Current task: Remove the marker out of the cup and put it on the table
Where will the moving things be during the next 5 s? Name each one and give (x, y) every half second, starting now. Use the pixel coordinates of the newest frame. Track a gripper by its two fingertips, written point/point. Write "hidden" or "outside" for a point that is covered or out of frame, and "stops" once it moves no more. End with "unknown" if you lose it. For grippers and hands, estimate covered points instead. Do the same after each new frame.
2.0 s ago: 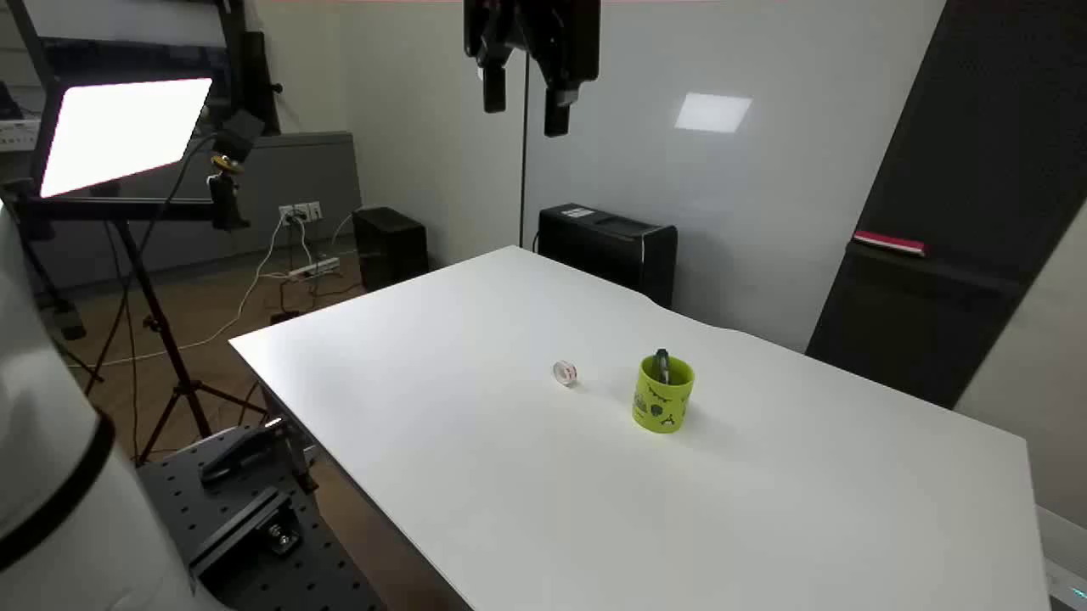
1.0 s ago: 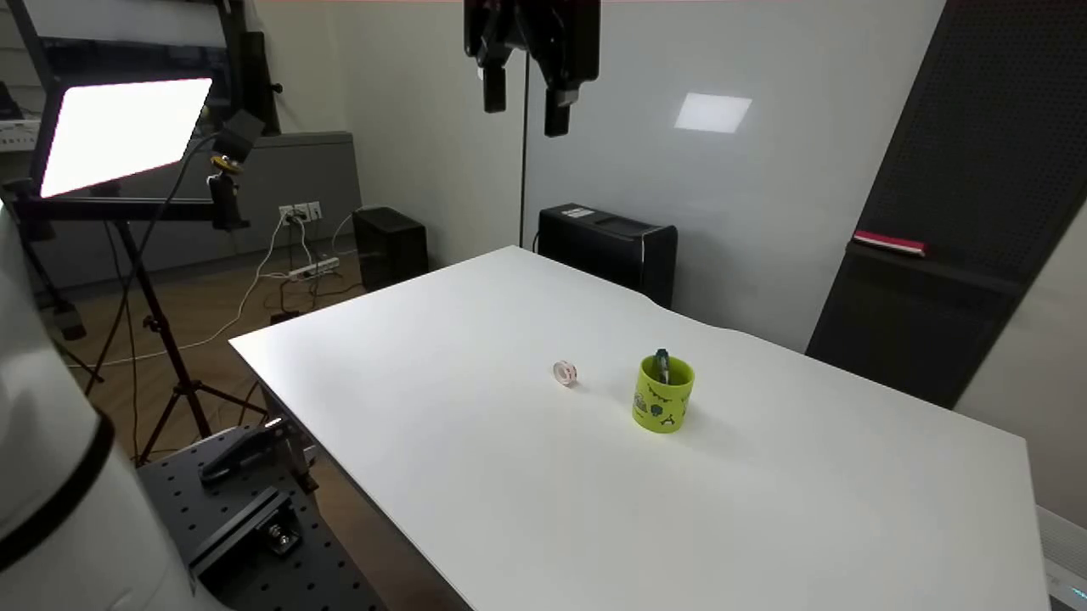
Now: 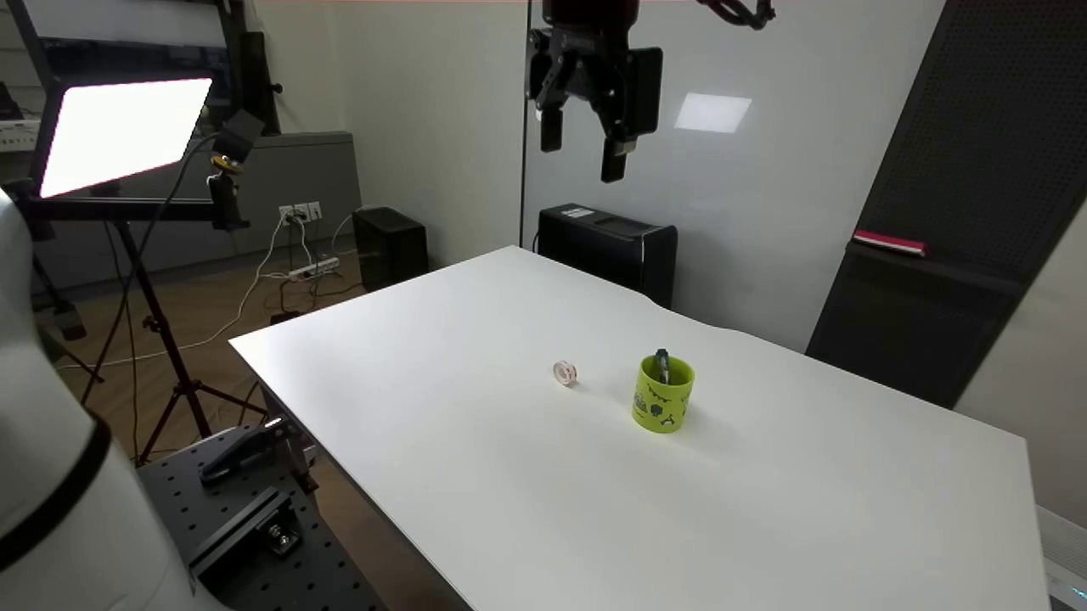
gripper: (613, 178)/(557, 151) (658, 211)/(601, 182) (723, 232)/(668, 206) (742, 254)/(688, 230) (741, 265)/(680, 243) (745, 262)/(681, 242) (744, 270)/(678, 252) (731, 315)/(664, 297) (749, 341)/(684, 331) (720, 335)/(664, 330) (709, 340)/(655, 337)

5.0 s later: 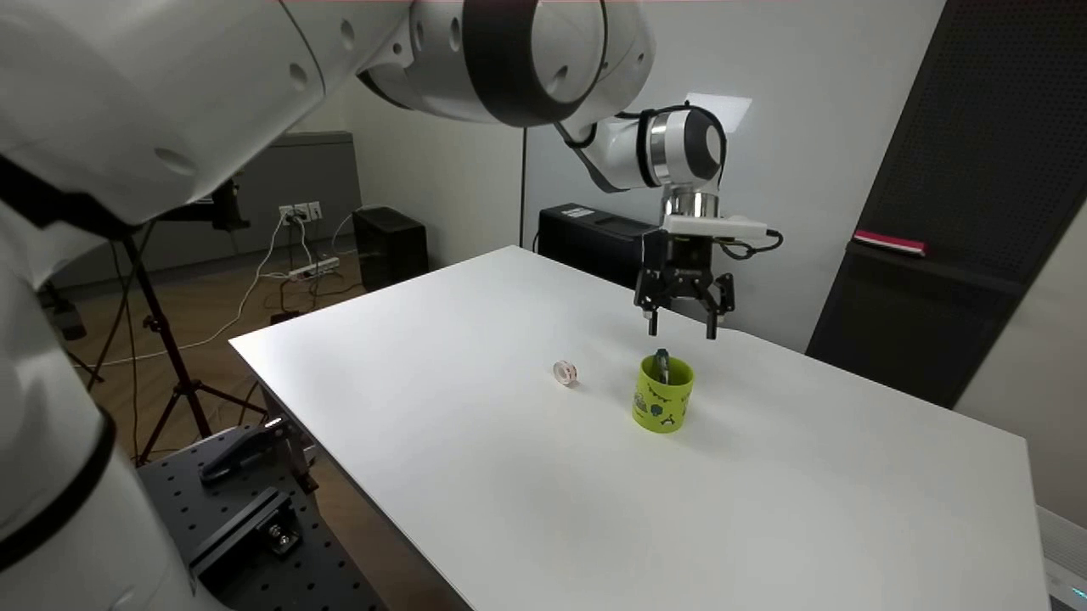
dark green marker: (664, 384) (664, 384) (664, 384) (664, 384) (664, 384) (666, 384) (677, 385) (681, 386) (690, 373) (704, 348) (677, 333)
gripper: (709, 340)/(655, 337) (709, 350)/(656, 346) (708, 352)/(655, 349) (708, 351)/(655, 349) (708, 354)/(655, 351) (709, 356)/(659, 354) (698, 361)/(675, 360) (694, 364)/(680, 364) (707, 351)/(692, 350) (721, 320)/(705, 319) (698, 313)/(682, 311)

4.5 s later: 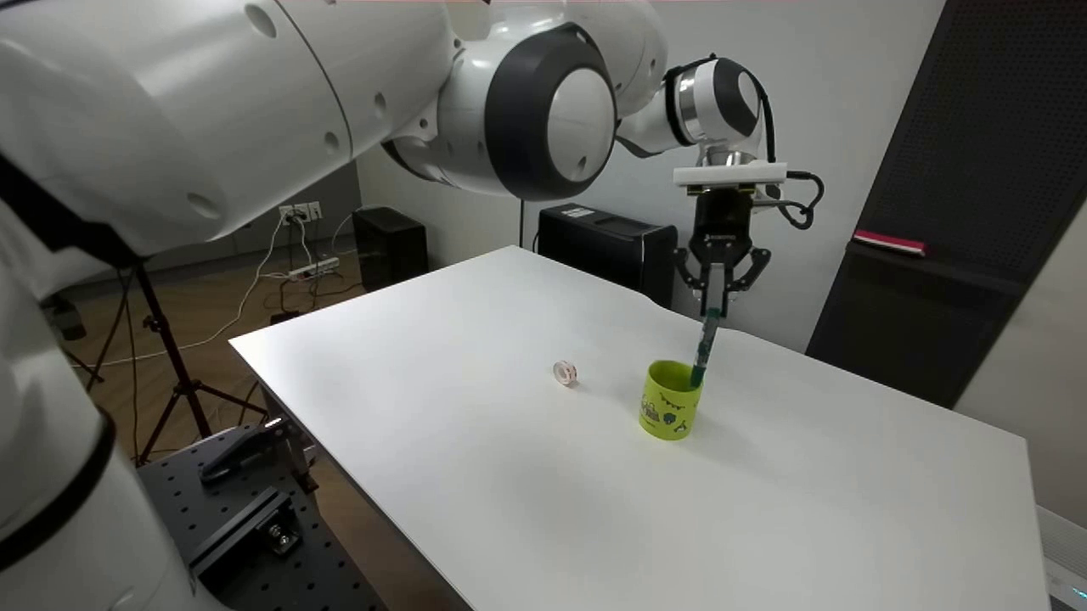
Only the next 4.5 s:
dark green marker: (705, 346) (675, 332) (644, 318) (643, 302) (645, 292) (633, 308) (619, 328) (606, 347) (606, 363) (606, 363)
gripper: (721, 320)/(705, 319) (695, 312)/(679, 310) (656, 298)/(642, 296) (652, 291)/(640, 290) (653, 285)/(642, 284) (641, 299)/(631, 298) (624, 327)/(614, 325) (605, 348)/(595, 345) (621, 350)/(591, 341) (647, 303)/(608, 288)

